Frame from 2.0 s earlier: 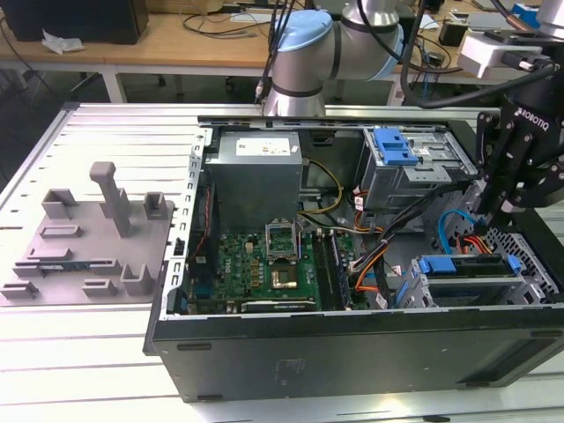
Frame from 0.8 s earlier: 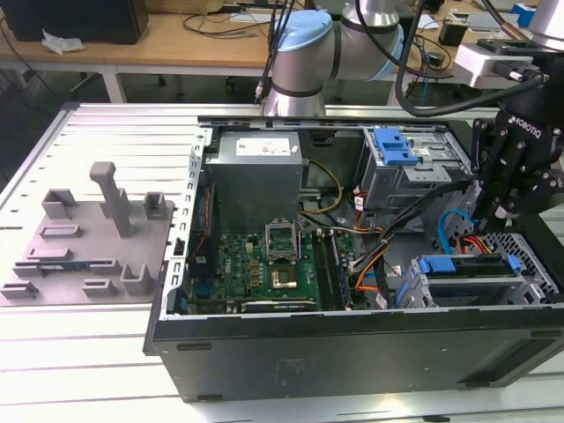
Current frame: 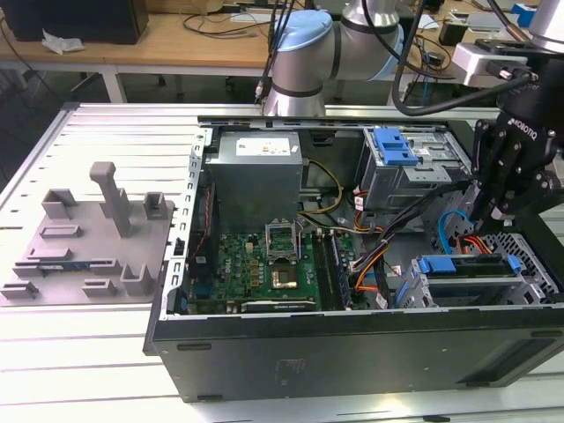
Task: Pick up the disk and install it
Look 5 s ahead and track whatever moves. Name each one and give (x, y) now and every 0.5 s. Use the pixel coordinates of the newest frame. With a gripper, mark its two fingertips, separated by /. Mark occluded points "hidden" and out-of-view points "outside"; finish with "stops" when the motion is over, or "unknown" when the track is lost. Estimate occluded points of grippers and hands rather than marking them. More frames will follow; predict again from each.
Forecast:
gripper: (481, 215)/(489, 226) (482, 217)/(491, 228) (482, 218)/(491, 229) (485, 221)/(488, 225) (485, 221)/(488, 225) (485, 223)/(488, 227) (486, 227)/(489, 231) stops

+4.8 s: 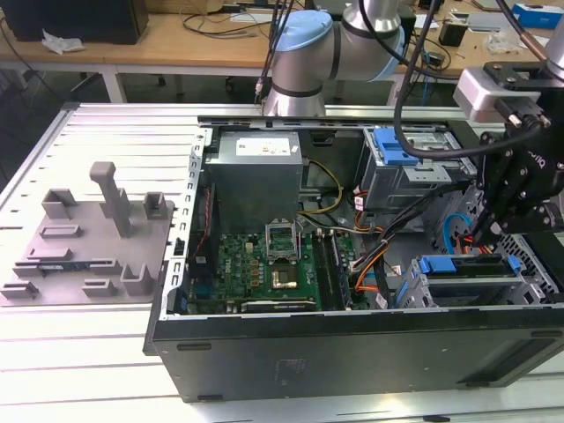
gripper: (484, 230)/(487, 234) (484, 231)/(487, 235) (484, 232)/(486, 236) (484, 233)/(486, 237) (483, 233)/(486, 238) (484, 234)/(487, 239) (484, 236)/(486, 240) (483, 237)/(486, 242) stops

